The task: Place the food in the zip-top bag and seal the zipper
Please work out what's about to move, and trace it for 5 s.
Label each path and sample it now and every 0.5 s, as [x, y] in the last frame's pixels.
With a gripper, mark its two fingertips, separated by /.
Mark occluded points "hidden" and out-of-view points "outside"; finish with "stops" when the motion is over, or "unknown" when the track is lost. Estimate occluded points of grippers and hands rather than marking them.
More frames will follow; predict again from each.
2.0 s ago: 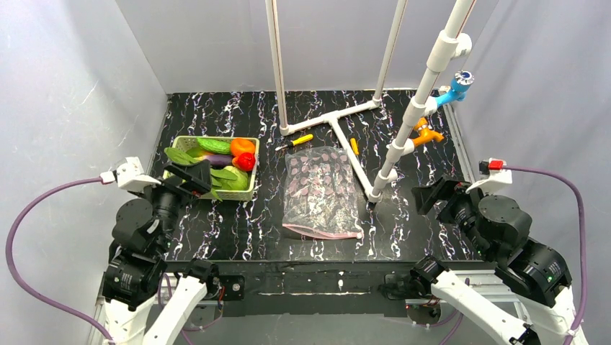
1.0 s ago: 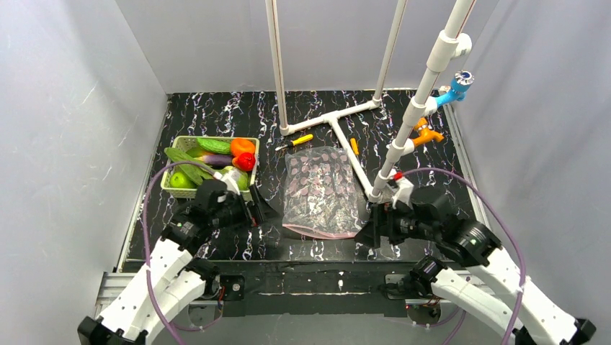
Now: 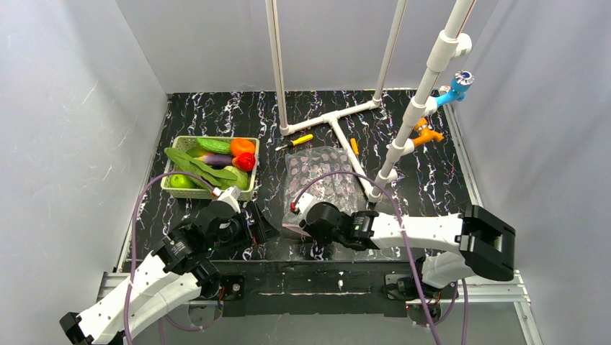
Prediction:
clear zip-top bag: [324, 193] [324, 193] [320, 195] [310, 197] [307, 199] [308, 200] stops
left gripper: [255, 204]/[279, 233] [255, 204]/[279, 233] [255, 200]/[278, 229] [256, 191]/[277, 219] [259, 188]/[280, 215] [263, 188]/[284, 214] [268, 189]/[287, 214] [269, 196]/[281, 215] [273, 206]/[279, 213] [267, 204]/[273, 212] [268, 208]/[273, 215]
right gripper: [300, 225]/[307, 242] [295, 226]/[302, 241] [289, 222]/[295, 232] [283, 213]/[287, 219] [280, 209]/[284, 213] [281, 209]/[285, 213] [282, 209]/[286, 214] [283, 210]/[286, 214] [279, 219]/[283, 224] [279, 226]/[283, 230] [278, 220]/[282, 225]

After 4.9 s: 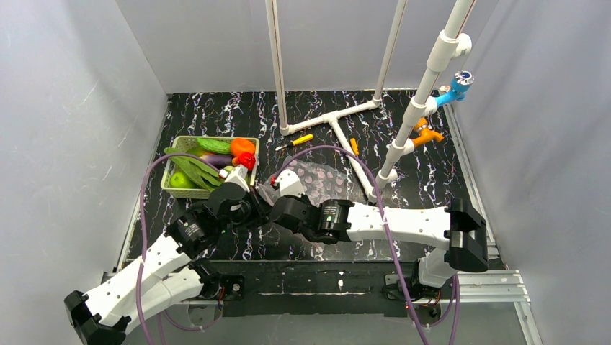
clear zip-top bag: [311, 202] [312, 202] [313, 201] [314, 200] [314, 198] [316, 196] [313, 191] [310, 185] [308, 179] stops
green leafy vegetable: [201, 170] [201, 170] [201, 170] [201, 170] [201, 170] [202, 172] [218, 178] [234, 183] [250, 188] [274, 223] [278, 230]
left gripper: [268, 206]/[274, 213] [266, 221]/[270, 227] [260, 205]/[274, 222] [252, 184]/[277, 214] [232, 168]/[239, 199] [206, 142]/[219, 165] [221, 156]/[231, 173] [238, 171]/[244, 182] [255, 186]/[257, 191] [280, 218]/[283, 223] [283, 224]/[285, 228]
right gripper: [277, 221]/[281, 226] [290, 216]/[293, 221] [292, 216]/[295, 221] [292, 216]/[296, 221] [296, 215]/[300, 220] [301, 213]/[304, 217] [300, 204]/[303, 209] [298, 195]/[302, 199] [297, 185]/[301, 190] stops

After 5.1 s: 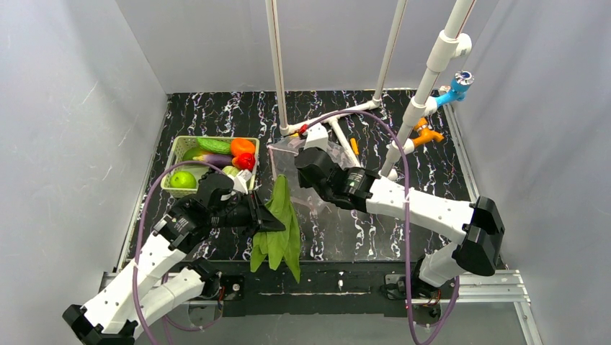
clear zip-top bag: [307, 174] [296, 181] [290, 183] [284, 184] [283, 179] [308, 225] [302, 223] [303, 214] [303, 214] [301, 210] [297, 202]
green leafy vegetable: [278, 231] [283, 227] [274, 215] [268, 209] [265, 206] [275, 226] [282, 232] [293, 225] stops
left gripper: [283, 224]/[285, 229] [288, 217]/[291, 221] [278, 207]/[281, 211] [274, 200]/[276, 205] [267, 199]/[270, 204] [268, 206]/[272, 211] [271, 214]/[276, 221] [264, 199]/[275, 210] [261, 205]/[266, 213] [272, 206]/[276, 211] [283, 186]/[286, 190]
right gripper: [299, 183]/[303, 188] [288, 197]/[292, 202] [285, 201]/[288, 206] [278, 204]/[282, 210] [272, 206]/[276, 212] [275, 212]/[279, 217] [276, 212]/[280, 217] [285, 204]/[286, 208] [285, 204]/[287, 208] [293, 198]/[296, 202] [311, 186]/[314, 189]

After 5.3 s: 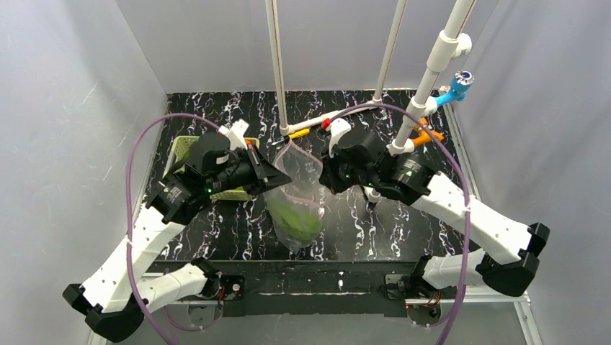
clear zip-top bag: [295, 197] [303, 194] [311, 191] [319, 188] [320, 189] [319, 190] [317, 191] [316, 192] stops
green leafy vegetable: [295, 219] [304, 215] [313, 210] [322, 205] [324, 205] [323, 205] [321, 205] [320, 206] stops
green cucumber: hidden hidden hidden [215, 146] [215, 146] [215, 146] [215, 146] [214, 146] [204, 137] [224, 144] [281, 177]
left gripper: [288, 176]/[291, 180] [270, 171]/[280, 181] [252, 166]/[269, 181] [233, 161]/[258, 182] [231, 145]/[243, 177] [218, 138]/[215, 163] [210, 135]/[197, 154] [211, 137]/[200, 153] [199, 128]/[192, 143] [216, 133]/[216, 144] [273, 160]/[277, 167]

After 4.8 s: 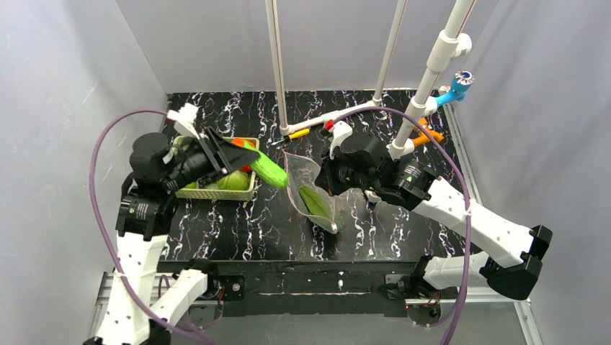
clear zip-top bag: [312, 192] [312, 192] [313, 193] [313, 194] [314, 195] [313, 194] [300, 185] [293, 187] [300, 192] [316, 187] [318, 187]
green leafy vegetable: [316, 206] [316, 206] [318, 208] [320, 210] [322, 212] [319, 209] [304, 202] [296, 208] [303, 210] [320, 201] [323, 203]
green cucumber: [264, 166] [304, 193] [308, 196] [311, 199] [313, 201] [308, 199] [293, 192] [286, 199] [293, 203] [311, 193] [312, 194]
left gripper: [255, 151]/[259, 157] [298, 175]/[303, 183] [298, 170]/[308, 184] [294, 164]/[311, 184] [291, 158]/[314, 184] [270, 161]/[297, 184] [235, 176]/[267, 193] [227, 179]/[258, 196] [232, 170]/[257, 192] [231, 153]/[249, 185] [216, 137]/[230, 165]
right gripper: [315, 181]/[318, 185] [315, 180]/[318, 185] [315, 180]/[318, 184] [316, 180]/[319, 184] [316, 179]/[319, 183] [316, 179]/[319, 183] [304, 170]/[307, 174] [298, 172]/[302, 176] [303, 177]/[307, 182] [317, 172]/[320, 177] [323, 171]/[326, 176]

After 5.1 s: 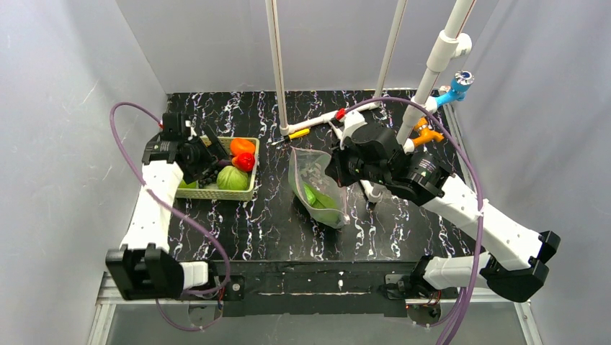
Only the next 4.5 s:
purple eggplant: [215, 159] [215, 159] [215, 159] [212, 157] [197, 152] [241, 166] [316, 185] [314, 182] [311, 180] [315, 190]
left gripper: [212, 133]/[225, 160] [212, 136]/[216, 160] [215, 144]/[209, 165] [207, 147]/[202, 163] [187, 141]/[183, 158] [231, 150]/[231, 162] [304, 163]/[309, 171] [304, 163]/[309, 171] [302, 163]/[307, 171] [312, 176]/[316, 184]

